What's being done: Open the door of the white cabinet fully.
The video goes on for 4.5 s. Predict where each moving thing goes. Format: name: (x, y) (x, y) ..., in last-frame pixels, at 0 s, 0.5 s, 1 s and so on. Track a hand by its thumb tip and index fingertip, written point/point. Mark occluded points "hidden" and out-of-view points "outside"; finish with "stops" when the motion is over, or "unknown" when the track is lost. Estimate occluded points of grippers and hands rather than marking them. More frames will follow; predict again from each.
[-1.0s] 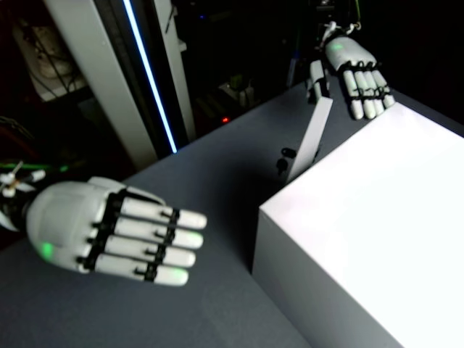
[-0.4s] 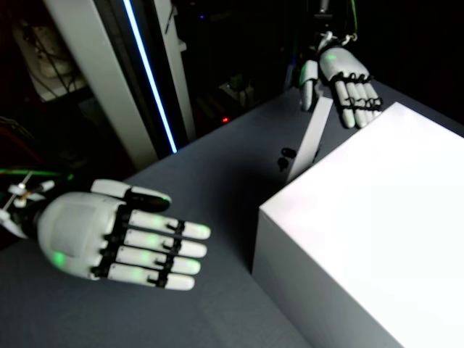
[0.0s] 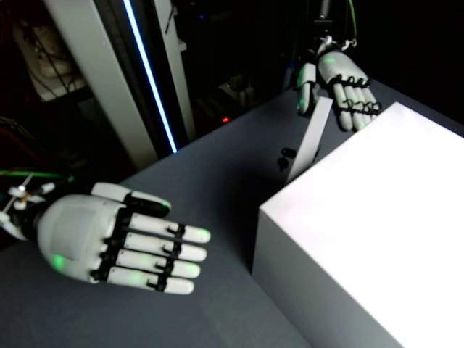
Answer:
white cabinet door with keys: (298, 176) (297, 176) (289, 174) (278, 173) (263, 175) (246, 179) (232, 184) (222, 189) (217, 192) (212, 195)
left white robot hand: (170, 208)/(210, 236) (170, 209)/(210, 238) (170, 209)/(210, 237) (170, 209)/(210, 238) (170, 211)/(210, 239) (170, 214)/(210, 239) (171, 214)/(212, 237) (170, 215)/(210, 239) (166, 218)/(206, 243) (164, 220)/(203, 246)
right white robot hand: (302, 115)/(347, 130) (295, 118)/(332, 138) (286, 117)/(315, 139) (276, 115)/(297, 140) (261, 114)/(272, 144) (242, 122)/(251, 150) (228, 129)/(231, 151) (221, 131)/(221, 151) (245, 124)/(250, 145) (263, 118)/(273, 140)

